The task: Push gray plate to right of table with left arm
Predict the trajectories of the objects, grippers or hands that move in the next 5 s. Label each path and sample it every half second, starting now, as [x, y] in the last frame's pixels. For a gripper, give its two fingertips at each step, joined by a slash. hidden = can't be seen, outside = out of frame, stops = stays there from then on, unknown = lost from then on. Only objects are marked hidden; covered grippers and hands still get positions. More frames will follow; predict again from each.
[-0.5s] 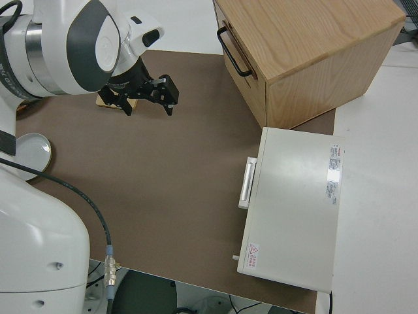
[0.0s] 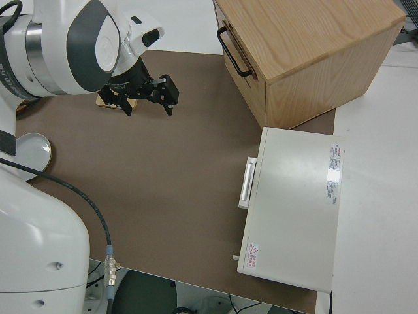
gray plate: [29, 157] [29, 157] [29, 157] [29, 157] [29, 157] [29, 157] [28, 157] [28, 158] [30, 160] [38, 162] [72, 164]
left gripper: outside outside outside outside outside [12, 156]/[7, 158] [12, 156]/[7, 158] [11, 157]/[8, 158] [13, 158]/[11, 159] [21, 160]/[19, 161] [55, 162]/[52, 162]

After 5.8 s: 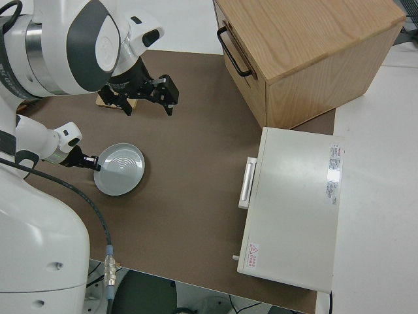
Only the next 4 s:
gray plate: [119, 169] [138, 172] [146, 173] [152, 174] stops
left gripper: [100, 168]/[97, 168] [118, 171]/[116, 171] [127, 174]/[124, 173] [133, 176]/[131, 174] [132, 172]/[128, 169] [116, 163]/[106, 159] [76, 146]/[55, 145] outside outside

